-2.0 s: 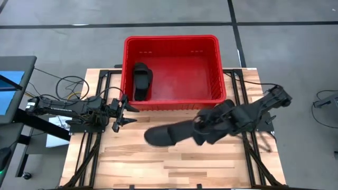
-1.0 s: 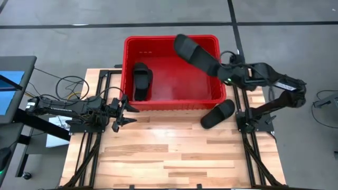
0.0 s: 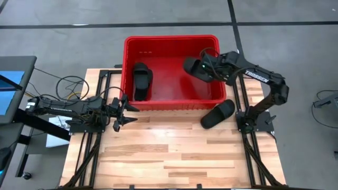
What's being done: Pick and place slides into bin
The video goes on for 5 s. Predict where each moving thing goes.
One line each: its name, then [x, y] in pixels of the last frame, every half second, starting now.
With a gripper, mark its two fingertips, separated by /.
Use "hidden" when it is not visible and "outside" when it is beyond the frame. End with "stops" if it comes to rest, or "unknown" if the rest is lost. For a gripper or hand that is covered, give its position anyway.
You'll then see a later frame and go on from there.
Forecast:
black slide sandal: [199, 70] [193, 63] [193, 62] [193, 62] [192, 62] [192, 64] [192, 66] [191, 69] [190, 73] [190, 74] [190, 79]
robot's right gripper: [212, 76]/[213, 76] [207, 69]/[207, 70] [208, 69]/[209, 69] [209, 69]/[210, 69] [206, 71]/[206, 72] [208, 82]/[209, 82] [203, 80]/[204, 80] [202, 78]/[203, 79] [199, 81]/[200, 81] [199, 83]/[200, 83] [198, 86]/[200, 88]

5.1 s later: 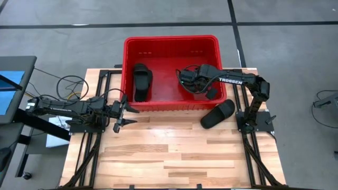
black slide sandal: [190, 79] [190, 79] [190, 79] [190, 79] [190, 79] [190, 79] [190, 82] [190, 84] stops

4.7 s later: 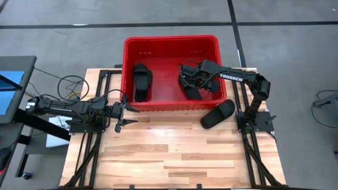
robot's right gripper: [196, 85]/[204, 87] [196, 83]/[203, 85] [198, 64]/[205, 66] [198, 66]/[202, 66] [197, 90]/[199, 88] [202, 118]/[204, 116] [210, 124]/[213, 123] [201, 123]/[204, 122] [203, 128]/[207, 124] [202, 131]/[207, 126] [201, 130]/[206, 124]

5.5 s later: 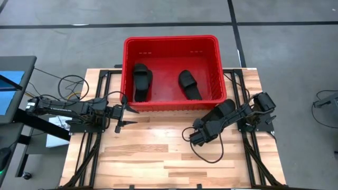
black slide sandal: [218, 113] [217, 119] [216, 124] [214, 129] [206, 133] [196, 140] [188, 125] [181, 106] [193, 74] [191, 56] [195, 59]
robot's right gripper: [203, 131]/[207, 125] [205, 129]/[207, 127] [205, 130]/[205, 130] [201, 143]/[201, 143] [202, 147]/[202, 147] [193, 156]/[193, 156] [190, 156]/[190, 156] [190, 131]/[190, 131] [198, 96]/[198, 96] [195, 73]/[195, 73] [196, 72]/[196, 72]

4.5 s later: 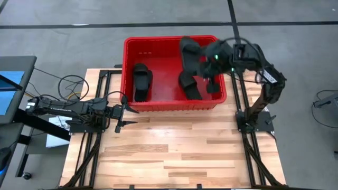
black slide sandal: [191, 56] [195, 59] [198, 69] [196, 71] [195, 71] [195, 71] [195, 71] [195, 72] [195, 72] [196, 72] [199, 72]
robot's right gripper: [195, 73]/[195, 73] [196, 72]/[196, 72] [200, 82]/[200, 82] [198, 84]/[198, 84] [199, 83]/[199, 83] [198, 82]/[198, 82] [197, 83]/[197, 83] [196, 84]/[196, 84] [197, 84]/[197, 84] [197, 84]/[197, 84] [202, 81]/[202, 81]

